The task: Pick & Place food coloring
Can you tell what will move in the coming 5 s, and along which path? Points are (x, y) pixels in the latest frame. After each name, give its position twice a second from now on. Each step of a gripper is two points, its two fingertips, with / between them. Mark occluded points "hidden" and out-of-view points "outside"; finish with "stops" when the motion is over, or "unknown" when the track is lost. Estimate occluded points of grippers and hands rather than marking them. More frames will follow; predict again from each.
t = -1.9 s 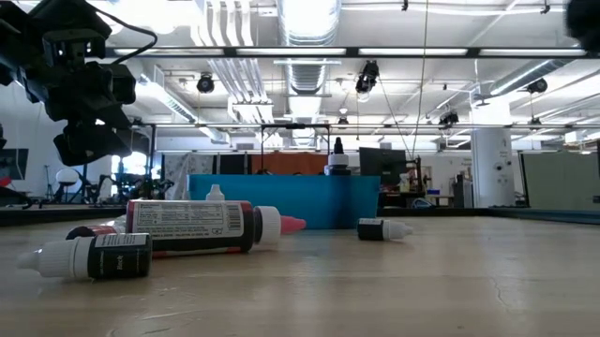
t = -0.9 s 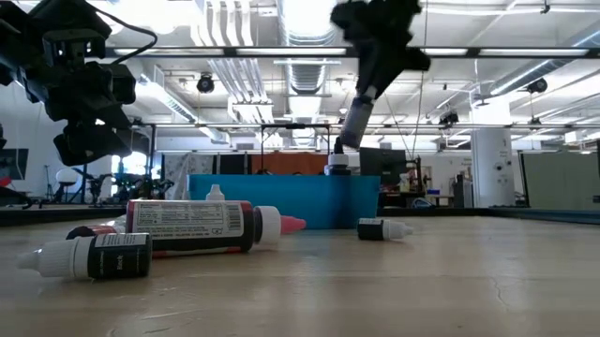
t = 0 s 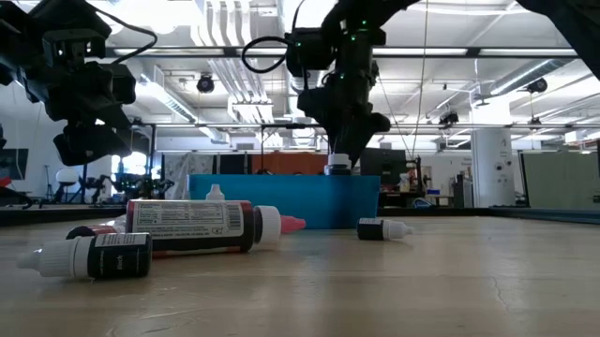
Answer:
large red bottle with pink nozzle: (208, 227) (208, 227) (208, 227) (208, 227) (208, 227) (208, 227) (208, 227) (208, 227) (208, 227) (209, 227) (282, 220)
robot's left gripper: (128, 153)/(129, 132) (128, 153)/(129, 132) (141, 156)/(139, 142) (151, 156)/(155, 145) (153, 157)/(165, 139) (158, 117)/(161, 91) (151, 123)/(154, 98) (148, 127)/(151, 103) stops
robot's right gripper: (339, 167)/(348, 169) (336, 126)/(353, 133) (349, 105)/(364, 111) (383, 123)/(394, 128) (419, 127)/(428, 131) (425, 122)/(426, 129) (379, 158)/(352, 158) (278, 196)/(261, 190) (275, 223)/(260, 211) (272, 230)/(261, 221) (340, 213)/(332, 211)

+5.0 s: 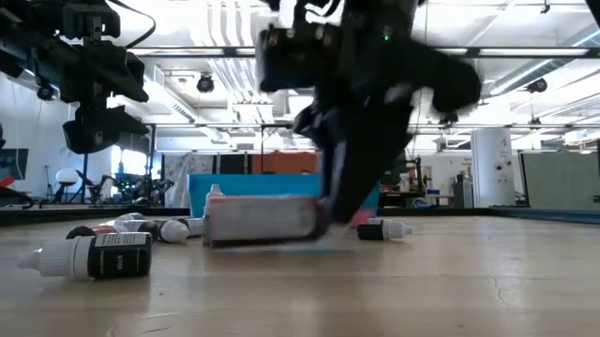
large red bottle with pink nozzle: (282, 220) (555, 136) hidden hidden hidden hidden hidden hidden hidden hidden hidden
robot's right gripper: (340, 213)/(332, 211) outside outside outside outside outside outside outside outside outside outside

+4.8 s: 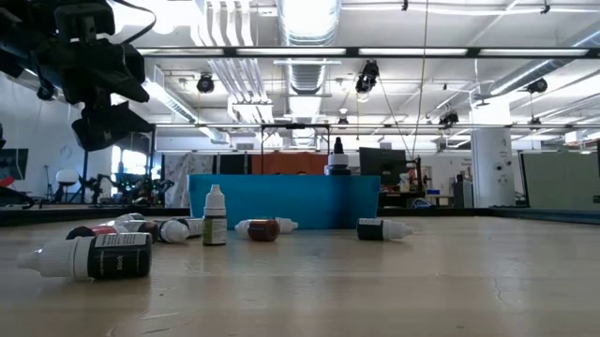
large red bottle with pink nozzle: hidden hidden hidden hidden hidden hidden hidden hidden (327, 95) (322, 170) (320, 176)
robot's left gripper: (150, 127)/(150, 104) (150, 127)/(150, 104) (150, 127)/(150, 104) (150, 127)/(150, 104) (150, 127)/(150, 104) (150, 127)/(150, 104) (150, 127)/(150, 104) (150, 127)/(151, 103) (148, 128)/(152, 103) (151, 130)/(157, 106) (156, 133)/(163, 110)
robot's right gripper: outside outside outside outside outside outside outside (499, 73)/(519, 78) (334, 74)/(345, 80) (323, 149)/(332, 150) (319, 155)/(327, 156)

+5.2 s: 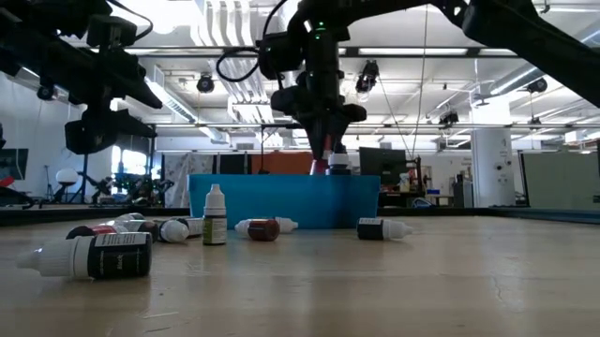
small black bottle with white cap: (383, 229) (383, 229) (383, 229) (383, 229) (376, 221) (366, 211) (356, 201) hidden hidden hidden hidden
robot's left gripper: (156, 133)/(163, 111) (156, 133)/(163, 111) (156, 133)/(163, 111) (156, 134)/(162, 112) (156, 134)/(161, 113) (156, 135)/(161, 114) (155, 135)/(161, 114) (154, 137)/(160, 116) (111, 168)/(120, 147) (94, 199)/(118, 184) (107, 221)/(133, 212)
robot's right gripper: (321, 158)/(329, 159) (317, 162)/(328, 163) (316, 138)/(331, 140) (356, 98)/(360, 104) (404, 173)/(403, 179) (390, 238)/(391, 235) (380, 232)/(382, 232) (267, 103)/(276, 111) (329, 122)/(337, 127) (402, 158)/(421, 156) (442, 155)/(464, 154)

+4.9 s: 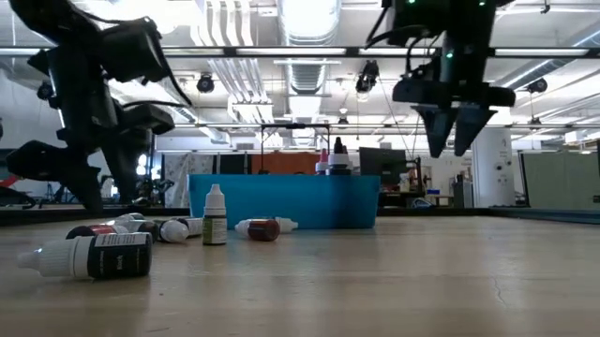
small dark purple dropper bottle: (128, 221) (128, 221) (129, 221) (132, 222) (131, 223) (130, 223) (129, 223) (123, 222) (111, 222) stops
robot's left gripper: (105, 216)/(130, 206) (110, 231)/(132, 225) (130, 229)/(144, 226) (119, 225)/(134, 222) (143, 213)/(156, 209) (142, 214)/(157, 209) (137, 231)/(154, 227) (142, 230)/(145, 229) (150, 215)/(150, 215) (148, 196)/(153, 190) (142, 204)/(135, 203)
robot's right gripper: (436, 158)/(458, 156) (461, 155)/(484, 154) (462, 160)/(481, 159) stops

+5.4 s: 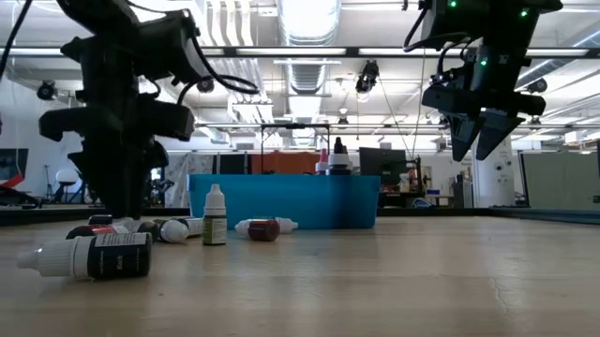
small dark purple dropper bottle: (111, 222) (111, 222) (115, 218) (187, 169) hidden hidden hidden hidden hidden hidden hidden
robot's left gripper: (134, 222)/(125, 222) (132, 231)/(124, 232) (128, 230)/(127, 230) (188, 156)/(188, 156) (252, 132)/(255, 134) (193, 151)/(199, 143) (178, 182)/(200, 170) (188, 221)/(211, 215) (187, 233)/(206, 230) (182, 228)/(184, 227) (169, 217)/(178, 215)

